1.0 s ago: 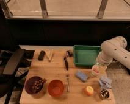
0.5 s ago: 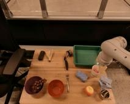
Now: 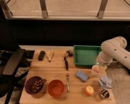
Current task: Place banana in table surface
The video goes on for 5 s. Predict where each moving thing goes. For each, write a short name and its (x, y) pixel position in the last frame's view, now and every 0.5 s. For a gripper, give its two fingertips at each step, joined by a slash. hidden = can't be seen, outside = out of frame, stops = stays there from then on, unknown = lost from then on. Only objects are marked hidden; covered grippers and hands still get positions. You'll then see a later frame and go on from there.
robot's right gripper: (100, 73)/(97, 61) (100, 73)/(97, 61) (100, 73)/(97, 61) (95, 67)/(88, 56) (87, 64)/(79, 54) (87, 63)/(79, 53) (79, 56)/(71, 48) (68, 53)/(60, 47) (64, 53)/(55, 47) (62, 53)/(53, 48) (57, 55)/(47, 51)

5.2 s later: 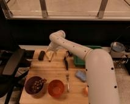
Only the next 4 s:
pale yellow wooden tongs: (50, 55) (50, 55) (50, 56) (50, 56) (51, 55) (55, 54) (56, 57) (55, 62) (54, 65)
robot's right gripper: (56, 56)/(47, 53) (55, 57)/(45, 54) (54, 58)/(45, 55) (52, 59)/(47, 57) (52, 57)/(51, 57) (57, 54)/(56, 53) (57, 59)/(55, 59) (58, 67)/(51, 63) (59, 69)/(51, 64)

